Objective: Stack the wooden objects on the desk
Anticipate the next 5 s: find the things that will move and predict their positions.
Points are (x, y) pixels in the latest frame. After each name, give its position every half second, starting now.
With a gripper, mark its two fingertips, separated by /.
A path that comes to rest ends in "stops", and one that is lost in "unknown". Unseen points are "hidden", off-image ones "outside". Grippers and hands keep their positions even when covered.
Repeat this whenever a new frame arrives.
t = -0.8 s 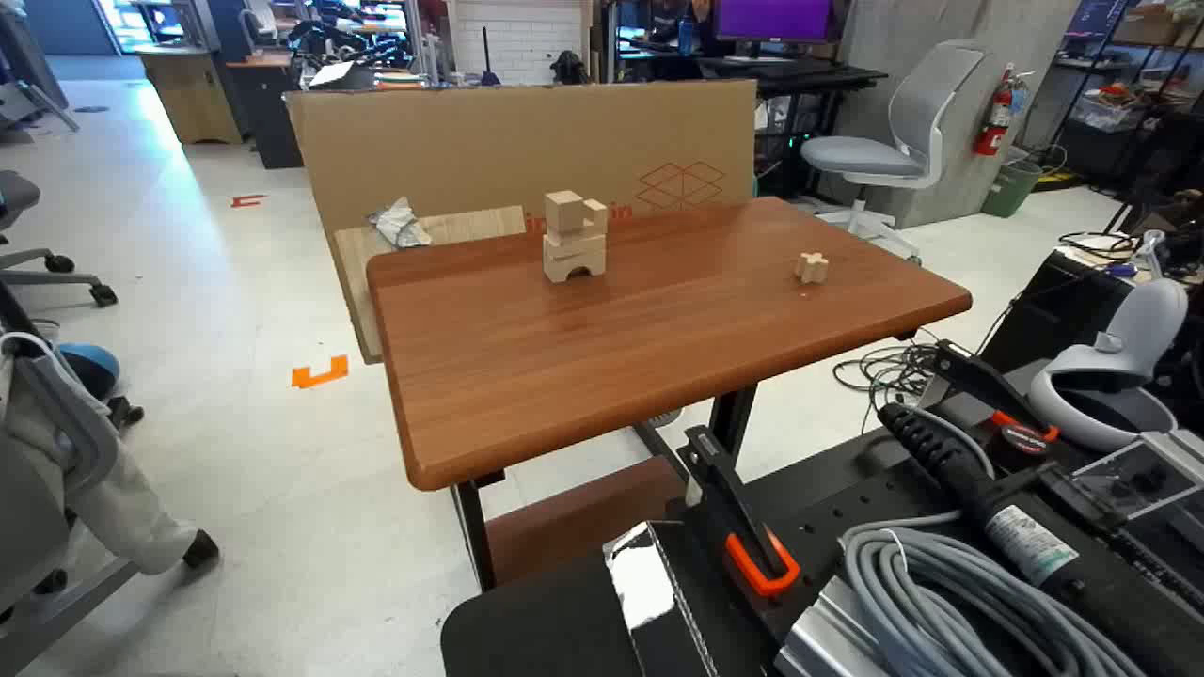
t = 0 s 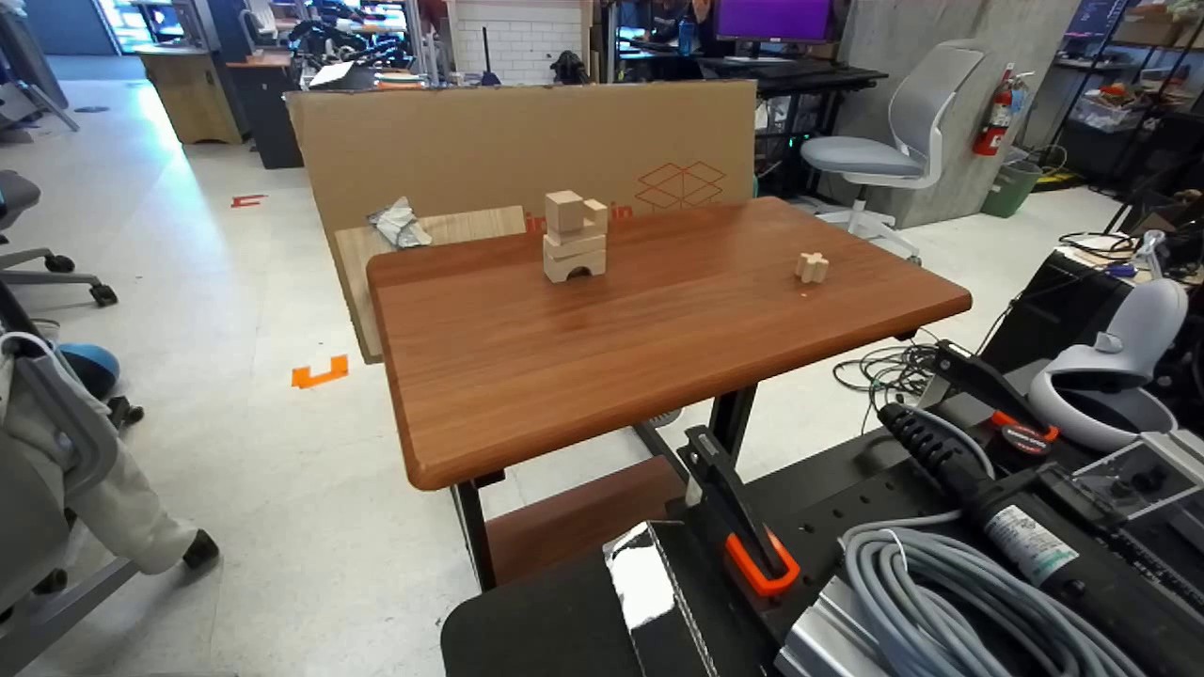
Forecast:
cross-shaped wooden block: (811, 269) (811, 269) (811, 269) (811, 269) (811, 269) (811, 269) (810, 267) (806, 257) (801, 246) (731, 153) (680, 134)
gripper: outside outside outside (873, 129)/(793, 112) (849, 214)/(776, 211) (859, 238)/(786, 242) (861, 255)/(788, 261) (837, 268)/(788, 272) (805, 240)/(785, 241) (749, 154)/(728, 151) (624, 60)/(598, 52)

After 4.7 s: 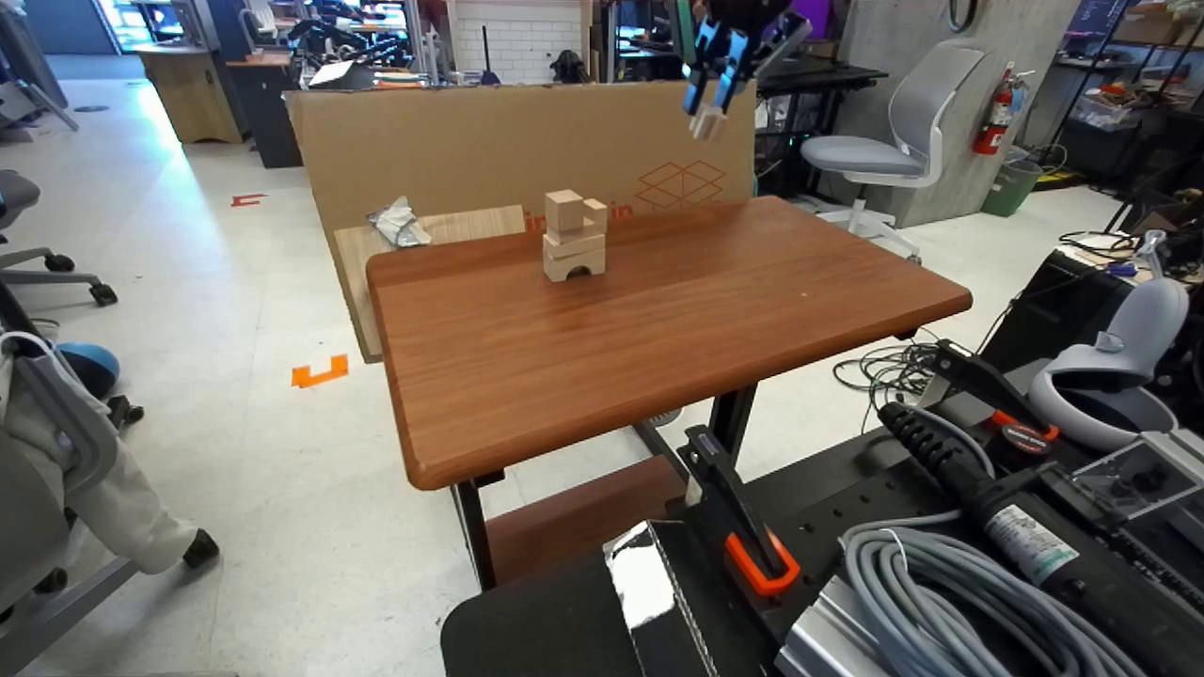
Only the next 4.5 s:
cross-shaped wooden block: (707, 122) (666, 140) (625, 157) (587, 173) (584, 177) (582, 181) (579, 184) (574, 184) stops
gripper: (710, 117)/(688, 112) (595, 56)/(568, 48) (587, 118)/(562, 113) (594, 168)/(571, 168) (573, 164)/(549, 164) (596, 186)/(572, 187) (586, 176)/(561, 177) (575, 168)/(551, 170) (598, 160)/(531, 164) (630, 55)/(540, 52)

